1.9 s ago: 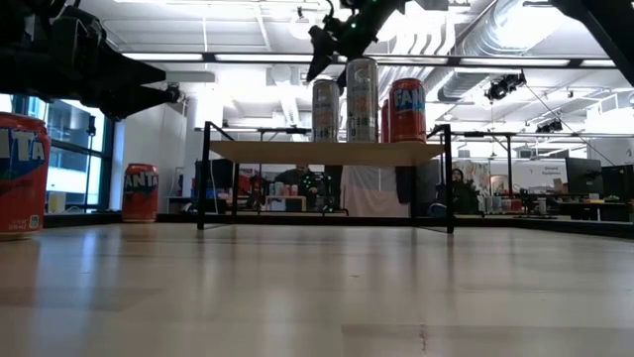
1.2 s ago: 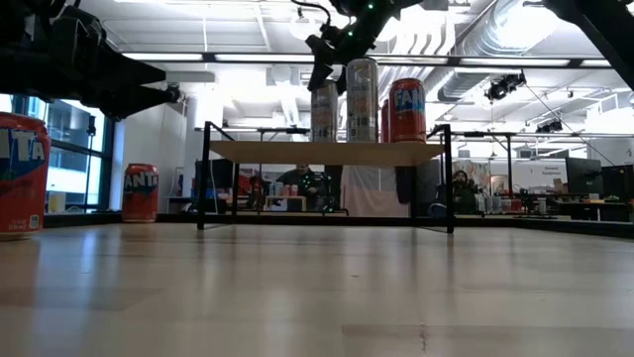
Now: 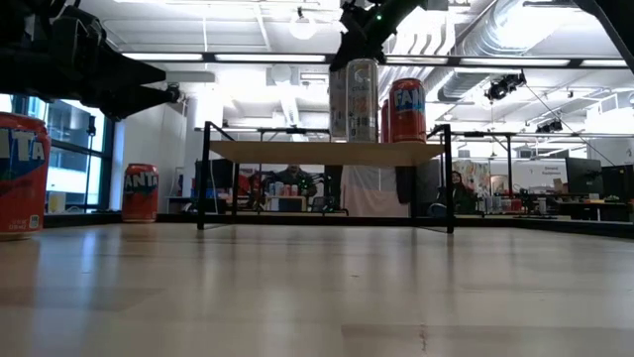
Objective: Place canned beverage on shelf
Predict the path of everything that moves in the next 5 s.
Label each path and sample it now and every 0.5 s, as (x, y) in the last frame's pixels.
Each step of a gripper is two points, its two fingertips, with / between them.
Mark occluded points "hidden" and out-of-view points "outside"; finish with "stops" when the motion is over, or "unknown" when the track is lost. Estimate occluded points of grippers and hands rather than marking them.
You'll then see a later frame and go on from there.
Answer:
tall silver can: (344, 102) (349, 97) (352, 99) (347, 107) (350, 109) (353, 107) (350, 105) (347, 102) (349, 103) (352, 103) (357, 103)
robot's right gripper: (332, 68)/(341, 75) (340, 63)/(348, 71) (342, 63)/(349, 72) (335, 77)/(342, 85) (340, 77)/(347, 85) (345, 82)/(354, 90) (341, 79)/(350, 86) (337, 68)/(346, 75) (337, 69)/(346, 76) (341, 70)/(351, 77) (345, 74)/(355, 82)

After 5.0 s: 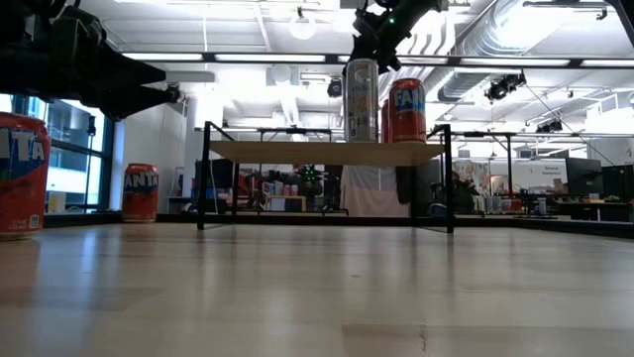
robot's right gripper: (345, 74)/(355, 82) (345, 75)/(355, 83) (344, 81)/(354, 89) (344, 85)/(355, 92) (341, 89)/(352, 96) (342, 89)/(355, 98) (343, 90)/(356, 98) (341, 76)/(354, 85) (349, 33)/(361, 43) outside outside

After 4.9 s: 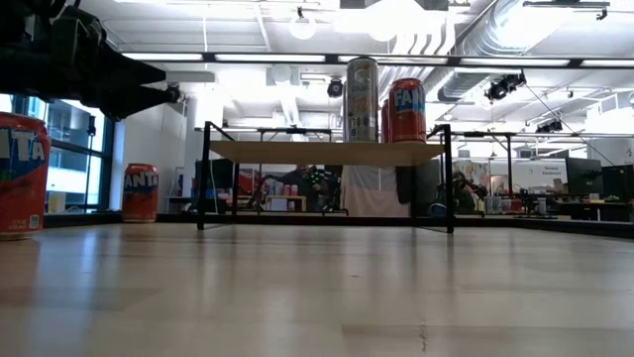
orange Fanta can: (13, 177) (13, 177) (13, 177) (13, 177) (13, 177) (11, 177) (9, 177) (3, 175) (1, 174) (9, 173) (36, 127)
robot's left gripper: (175, 97)/(170, 80) (175, 82)/(168, 48) (177, 73)/(167, 37) (149, 82)/(146, 50) (15, 101)/(4, 81) (46, 119)/(40, 110) (41, 127)/(31, 120) (15, 142)/outside (8, 145)/outside (12, 163)/outside (43, 127)/(3, 115)
robot's right gripper: outside outside (291, 6)/(302, 37) (289, 68)/(306, 71) (289, 104)/(305, 101) (285, 100)/(303, 101) (284, 100)/(302, 102) (283, 100)/(300, 103) (283, 101)/(299, 106) (310, 47)/(319, 45) outside

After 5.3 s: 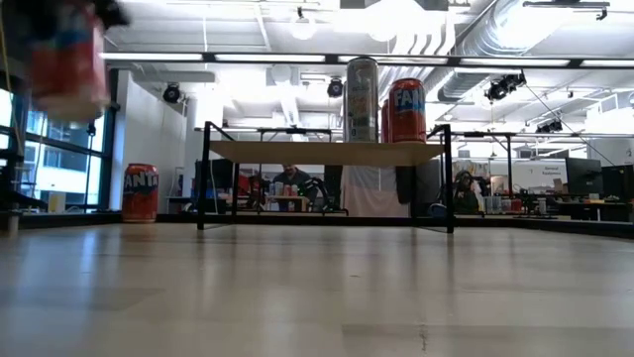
orange Fanta can: (67, 60) (236, 53) (256, 68) (275, 84) (295, 99) (292, 101) (284, 104) (279, 105) (282, 107) (286, 108) (287, 110)
robot's left gripper: (93, 64)/(56, 43) (237, 54)/(233, 48) (291, 68)/(293, 64) (281, 92)/(285, 86) (290, 98)/(295, 91) (289, 99)/(296, 93) (272, 103)/(278, 97) (273, 103)/(279, 98) (276, 107)/(281, 102) (280, 107)/(287, 102) (282, 107)/(290, 102)

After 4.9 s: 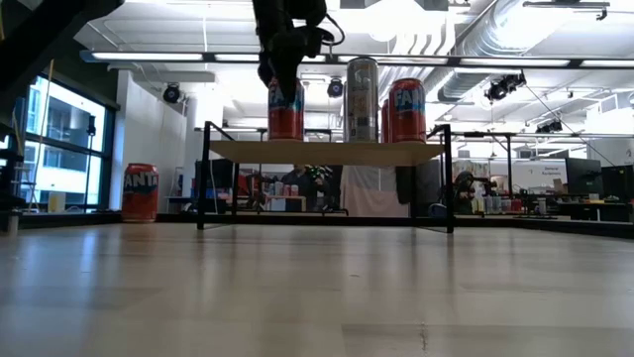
robot's left gripper: (282, 107)/(290, 102) (285, 106)/(293, 101) (284, 106)/(292, 100) (286, 104)/(292, 101) (285, 105)/(294, 100) (279, 104)/(287, 103) (264, 90)/(272, 87) (234, 105)/(241, 100) (256, 91)/(265, 84) (265, 97)/(276, 91) (275, 108)/(289, 104)

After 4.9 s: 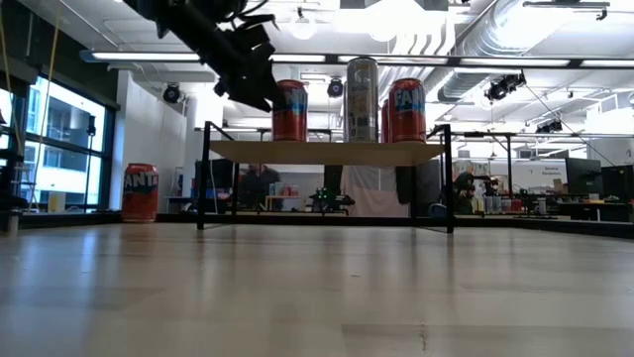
orange Fanta can: (290, 112) (297, 114) (303, 116) (306, 118) (307, 119) (308, 120) (308, 120) (307, 120) (310, 119) (314, 118) (315, 118)
robot's left gripper: (271, 109)/(285, 105) (282, 117)/(298, 113) (289, 122)/(306, 118) (286, 120)/(305, 116) (291, 128)/(309, 124) (290, 122)/(309, 118) (272, 89)/(288, 77) (269, 111)/(281, 106) (283, 126)/(293, 121) (287, 127)/(297, 122) (286, 93)/(296, 85)

